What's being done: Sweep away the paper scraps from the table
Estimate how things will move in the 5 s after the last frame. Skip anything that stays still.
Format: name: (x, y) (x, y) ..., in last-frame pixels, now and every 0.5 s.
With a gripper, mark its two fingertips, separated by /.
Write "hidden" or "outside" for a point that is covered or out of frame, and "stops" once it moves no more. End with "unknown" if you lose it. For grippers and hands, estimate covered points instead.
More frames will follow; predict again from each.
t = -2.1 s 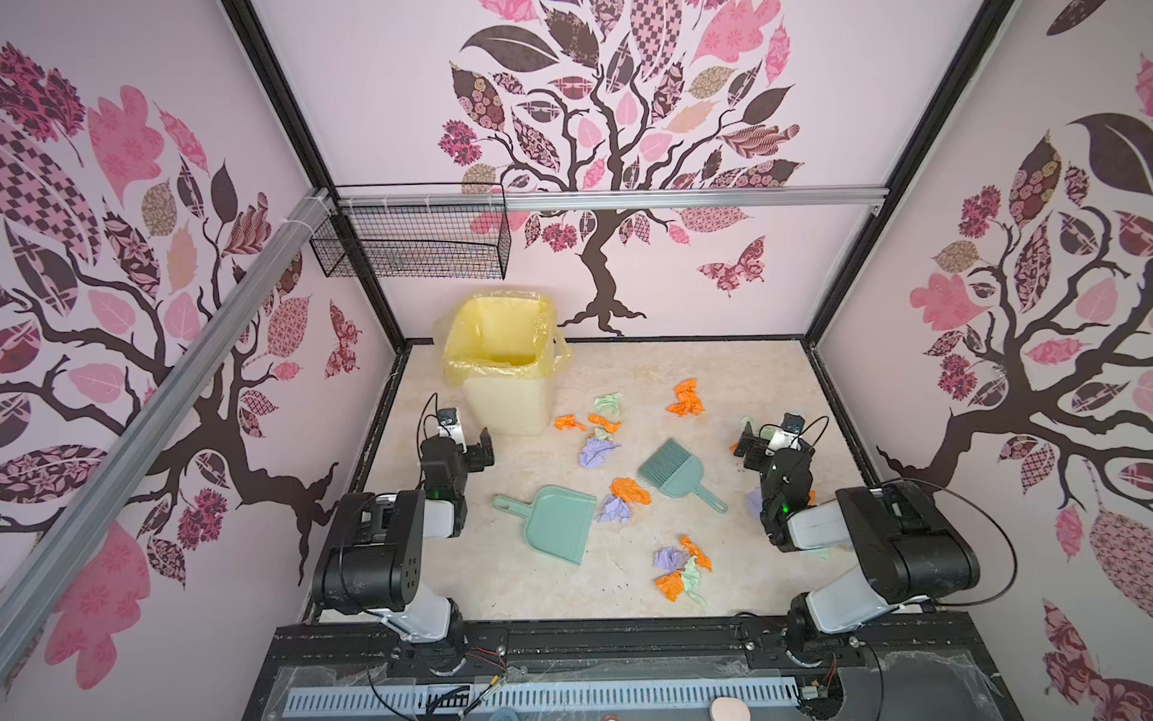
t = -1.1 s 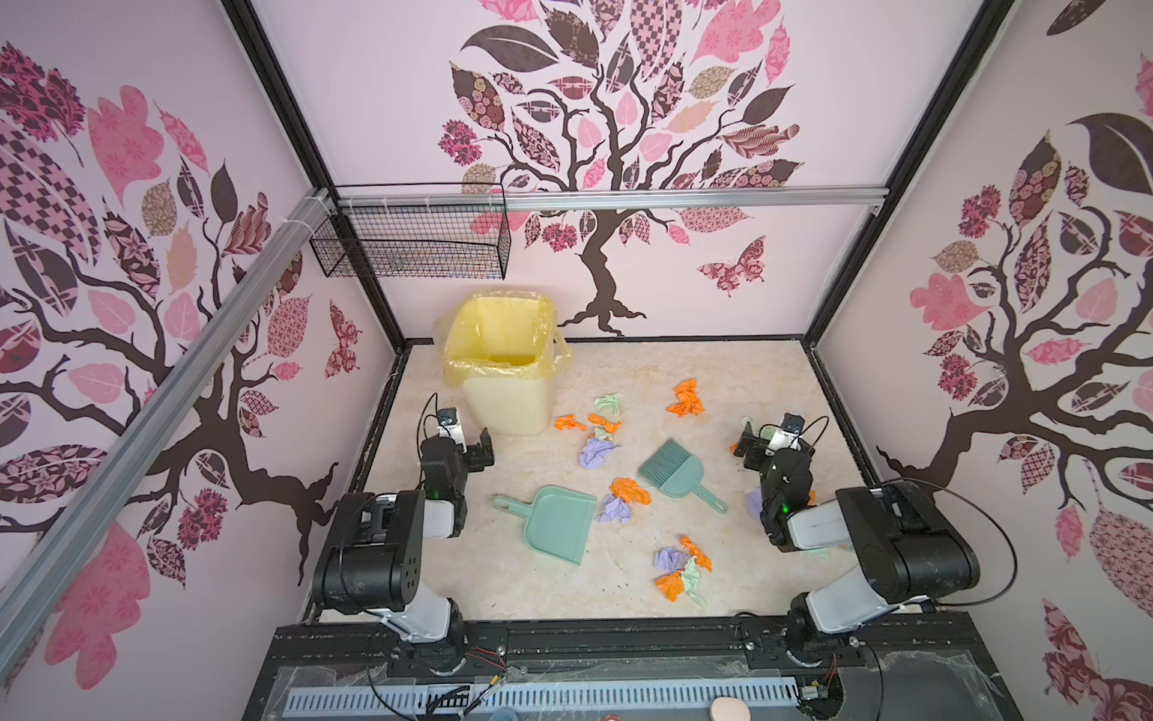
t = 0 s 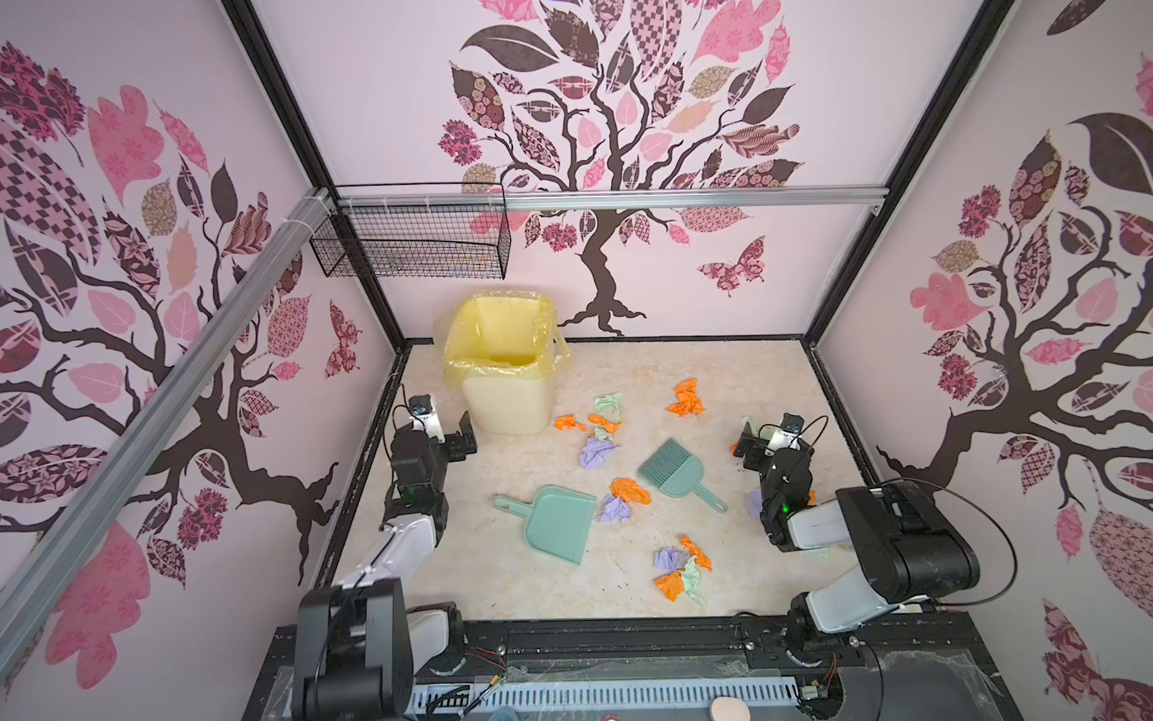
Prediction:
green hand brush: (679, 474) (679, 474) (679, 474) (679, 474) (679, 473) (680, 471) (690, 451) (708, 409) (699, 418) (688, 419) (678, 420)
robot's left gripper: (419, 418)/(466, 413) (431, 435)/(480, 442) (453, 451)/(495, 457) (458, 451)/(498, 458) (460, 452)/(500, 459) (463, 453)/(502, 462) (498, 449)/(526, 467) (591, 464)/(606, 475) (634, 438)/(651, 446) (650, 423)/(670, 429) (668, 423)/(684, 428)
robot's right gripper: (747, 424)/(791, 434) (753, 414)/(798, 427) (692, 431)/(731, 426) (689, 490)/(722, 476) (693, 507)/(715, 494) (698, 499)/(706, 494) (709, 482)/(718, 478) (713, 450)/(723, 446) (704, 458)/(713, 455) (686, 457)/(695, 454) (679, 458)/(688, 455)

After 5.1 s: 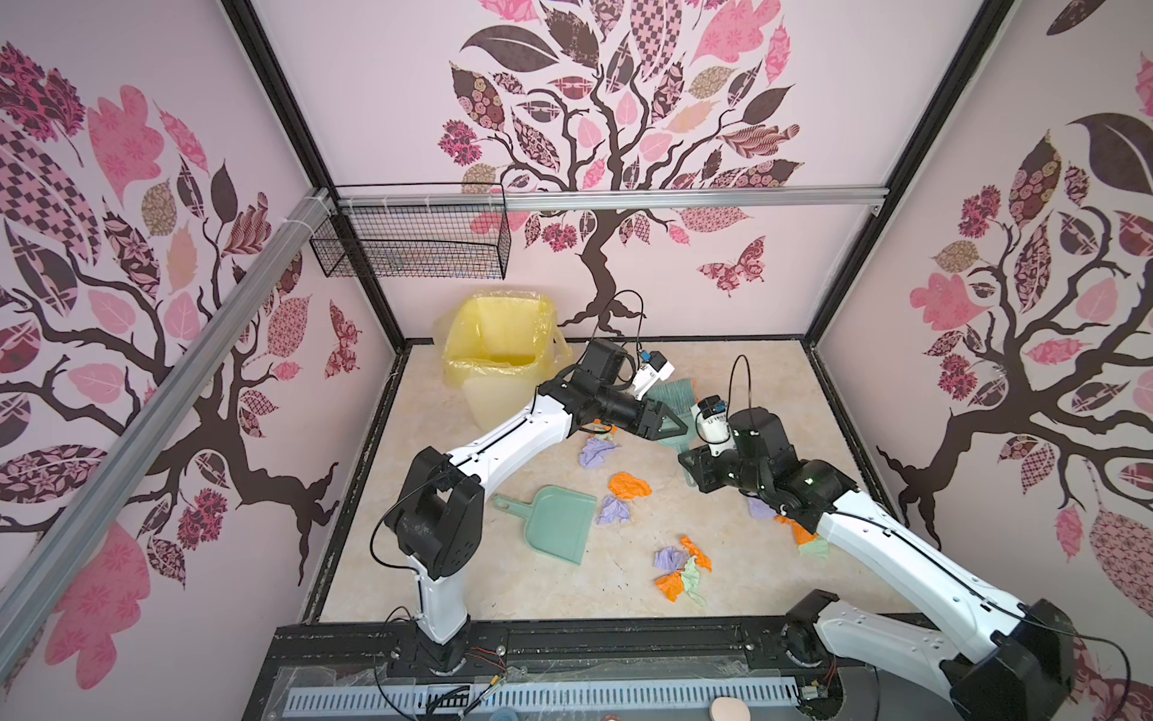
green hand brush: (676, 420) (676, 415) (657, 397) (623, 369) (618, 368) (621, 370) (624, 374) stops
robot's left gripper: (670, 423)/(683, 428) (674, 426)/(676, 427) (644, 402)/(646, 401) (623, 377)/(624, 377) (621, 382)/(623, 381) (625, 386)/(627, 386) (628, 389)/(630, 389) stops
robot's right gripper: (678, 459)/(687, 455) (677, 458)/(687, 455) (678, 465)/(701, 456) (681, 439)/(684, 435) (673, 405)/(669, 401) (665, 407)/(662, 404) (640, 408)/(638, 406) (648, 412)/(646, 409) (658, 412)/(656, 409) (649, 413)/(646, 411) (649, 412)/(648, 411)

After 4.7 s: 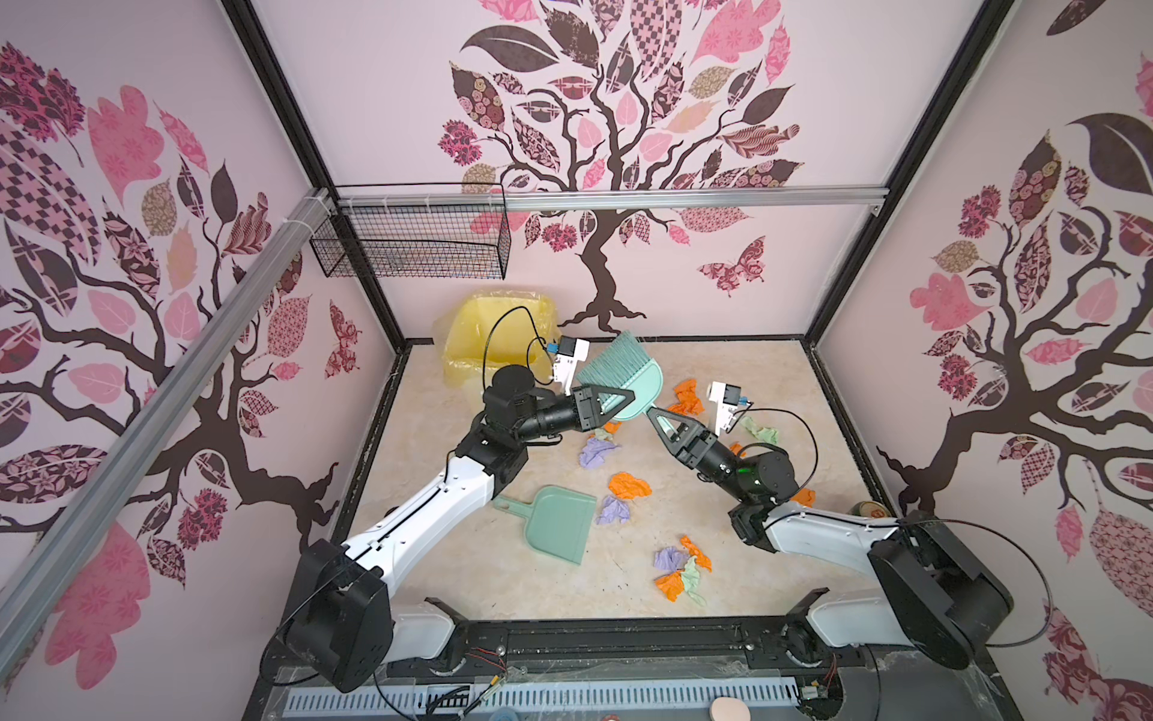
green hand brush: (627, 380) (629, 380) (641, 392) (667, 426) (682, 450) (677, 454) (671, 452) stops
robot's left gripper: (630, 395)/(632, 395) (629, 395)/(635, 395) (611, 410)/(633, 413) (533, 433)/(559, 483) (492, 483)/(493, 532) (511, 506)/(506, 553) (515, 492)/(512, 536) (524, 499)/(521, 531) (523, 498)/(522, 518) (520, 504)/(519, 531) (525, 502)/(524, 519)
robot's right gripper: (648, 412)/(647, 411) (648, 412)/(647, 411) (659, 420)/(660, 419) (693, 442)/(696, 442) (694, 467)/(698, 467) (690, 469)/(693, 468) (682, 466)/(685, 466) stops

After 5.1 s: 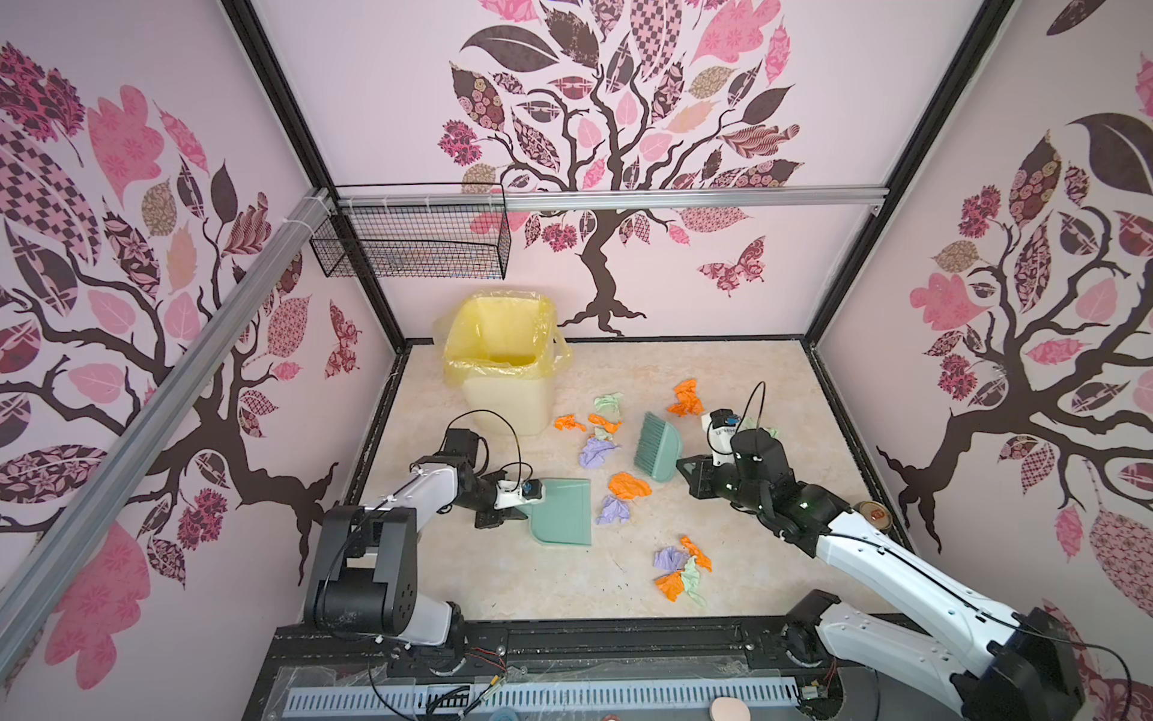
green hand brush: (665, 451) (666, 453) (667, 455) (668, 458) (670, 461) (670, 461) (670, 462) (670, 463) (675, 468) (678, 468) (661, 412)
green dustpan: (553, 512) (549, 496) (546, 481) (542, 465) (542, 469) (542, 469) (542, 467) (541, 464) (549, 474) (552, 490) (540, 530)
robot's left gripper: (525, 503)/(525, 516) (526, 495)/(527, 505) (521, 467)/(527, 475) (518, 480)/(525, 486) (511, 478)/(528, 490) (505, 487)/(524, 498) (504, 487)/(523, 497) (514, 487)/(523, 493) (514, 484)/(523, 490) (517, 508)/(524, 517) (495, 535)/(498, 548)
robot's right gripper: (676, 464)/(680, 464) (679, 467)/(683, 467) (680, 469)/(684, 469) (681, 472)/(685, 472) (682, 475)/(685, 475) (681, 475)/(685, 475) (682, 477)/(686, 477) (682, 477)/(686, 476) (686, 480)/(689, 480) (690, 481)/(694, 480) (674, 420)/(679, 418)

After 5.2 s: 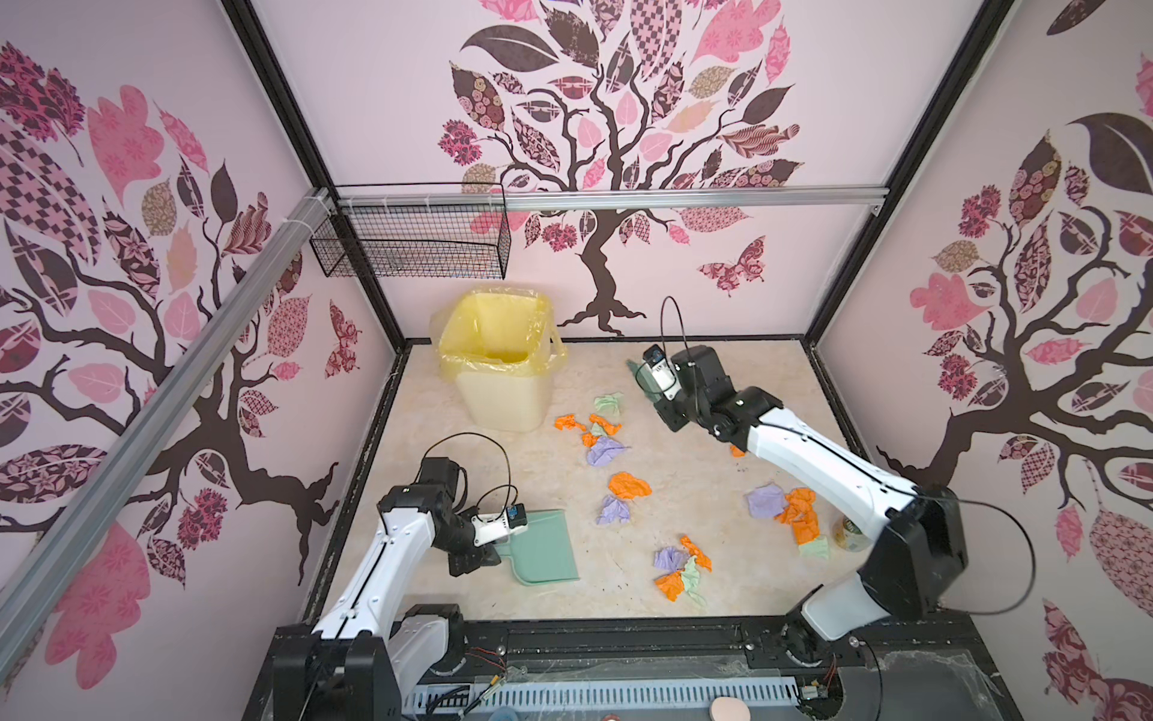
green hand brush: (652, 386) hidden hidden (626, 442) hidden hidden hidden hidden hidden (641, 452) (651, 469)
green dustpan: (535, 546) (531, 542) (532, 539) (534, 539) (533, 540) (530, 542) (528, 544) (528, 544) (527, 537) (528, 523) (538, 519)
green paper scrap: (607, 406) hidden hidden (594, 490) (594, 492) (594, 495) (593, 496) (593, 496) (598, 497) (609, 499) (608, 499)
small orange paper scrap: (569, 424) (569, 424) (569, 424) (574, 440) (560, 447) hidden hidden hidden (568, 460) (612, 485) (609, 484)
orange paper scrap: (603, 425) (603, 429) (602, 433) (614, 496) (612, 494) (611, 493) (612, 496) (612, 496) (617, 498) (625, 503) (625, 505)
purple paper scrap: (605, 451) (605, 451) (605, 464) (604, 504) (603, 522) stops
large orange paper scrap: (629, 485) (629, 485) (630, 487) (634, 501) (640, 508) (641, 507) (641, 507) (641, 507) (643, 513) (647, 521) (649, 521)
purple paper scrap: (614, 512) (614, 512) (614, 512) (615, 529) (615, 543) stops
robot's left gripper: (494, 549)/(496, 562) (490, 543)/(492, 556) (491, 543)/(493, 556) (492, 544)/(494, 557) (492, 545)/(494, 558) (491, 547)/(493, 559) (487, 551)/(489, 563) (485, 552)/(488, 564) (485, 551)/(487, 563) (488, 528)/(491, 540) (504, 517)/(505, 529)
robot's right gripper: (662, 395)/(665, 392) (639, 373)/(640, 369) (611, 425)/(611, 421) (627, 471)/(626, 466) (603, 430)/(603, 426) (590, 451)/(589, 447) (574, 439)/(573, 435) (568, 451)/(567, 446) (604, 470)/(603, 465) (654, 462)/(655, 457) (677, 469)/(681, 466)

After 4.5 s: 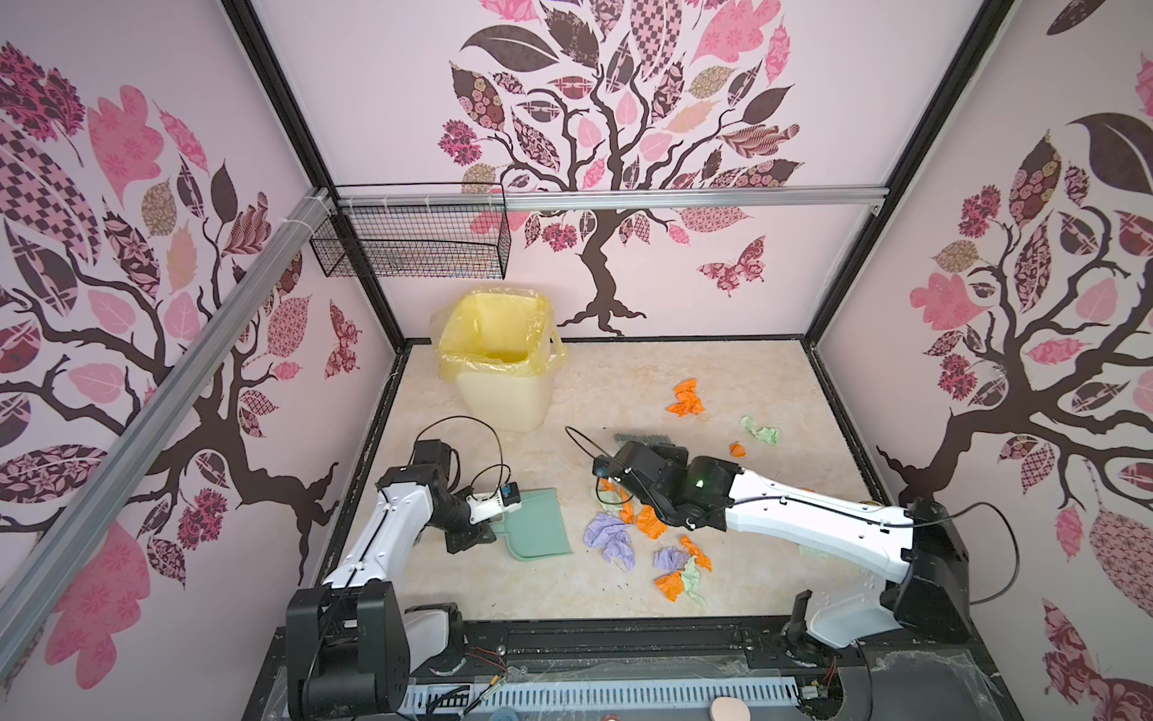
green hand brush: (645, 449) (651, 471) (643, 490) (604, 497) (592, 493) (600, 515) (609, 543) (611, 571) (645, 514) (657, 523) (669, 533)
green dustpan: (528, 523) (538, 519) (549, 515) (558, 511) (562, 508) (557, 505) stops
green paper scrap: (609, 499) (608, 499) (607, 499) hidden hidden hidden (564, 488) stops
orange paper scrap: (625, 503) (625, 505) (615, 507) (579, 510) (556, 514) (549, 510) stops
purple paper scrap: (603, 530) (605, 530) (602, 530) (590, 531) (575, 530) (567, 526) stops
large orange paper scrap: (647, 521) (649, 521) (644, 524) (622, 531) (609, 529) (599, 525) stops
purple paper scrap: (618, 550) (618, 550) (616, 553) (609, 565) (603, 571) (603, 573) (603, 575) hidden hidden hidden hidden
robot's left gripper: (489, 527)/(492, 539) (505, 516)/(506, 529) (512, 515)/(514, 527) (521, 514)/(523, 525) (525, 511)/(527, 523) (527, 510)/(529, 522) (513, 507)/(516, 517) stops
robot's right gripper: (656, 458)/(657, 453) (676, 470)/(679, 467) (642, 491)/(646, 489) (609, 499)/(613, 497) (593, 495)/(598, 492) (619, 475)/(625, 473) (626, 544)/(630, 542) (622, 568)/(626, 565) (652, 513)/(656, 510) (659, 535)/(661, 530) (687, 567)/(687, 561)

